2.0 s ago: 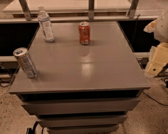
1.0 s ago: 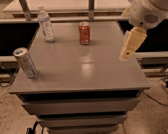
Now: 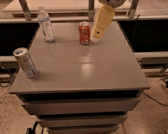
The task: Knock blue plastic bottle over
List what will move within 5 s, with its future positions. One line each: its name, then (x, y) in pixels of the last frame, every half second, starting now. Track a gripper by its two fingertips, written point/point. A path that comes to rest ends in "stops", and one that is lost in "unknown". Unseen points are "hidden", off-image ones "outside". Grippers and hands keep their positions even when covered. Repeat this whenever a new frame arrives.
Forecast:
robot gripper: (94, 40)/(96, 11) (86, 32)/(88, 7) (82, 29)/(85, 7) (79, 28)/(82, 7) (70, 26)/(73, 6) (61, 26)/(65, 7) (54, 26)/(58, 9) (51, 27)/(54, 11) (49, 29)/(52, 14) (48, 31)/(50, 16) (47, 33)/(49, 19)

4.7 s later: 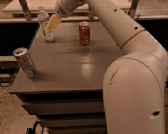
clear plastic water bottle: (46, 26) (46, 26) (46, 26) (46, 26) (46, 26) (45, 26) (43, 26) (44, 25) (48, 23) (54, 24) (65, 30)
robot gripper: (48, 31)/(50, 17) (46, 34)/(49, 20) (45, 37)/(48, 22) (42, 36)/(45, 22) (39, 36)/(42, 21) (37, 34)/(40, 22) (38, 31)/(40, 25) (39, 30)/(41, 24) (43, 28)/(45, 22) (49, 30)/(51, 23) (59, 36)/(62, 30)

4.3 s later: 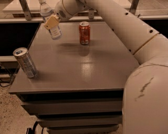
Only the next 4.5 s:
clear plastic water bottle: (50, 21) (61, 28) (72, 34) (82, 39) (87, 41) (89, 46) (90, 51) (90, 55) (86, 57) (83, 58)
robot gripper: (45, 27)/(48, 21) (56, 34)/(58, 27) (66, 41)/(69, 34) (76, 46)/(78, 39) (82, 49)/(83, 42) (85, 55)/(87, 47) (87, 59)/(88, 51) (87, 63)/(88, 55) (84, 65)/(86, 54) (81, 67)/(84, 52)

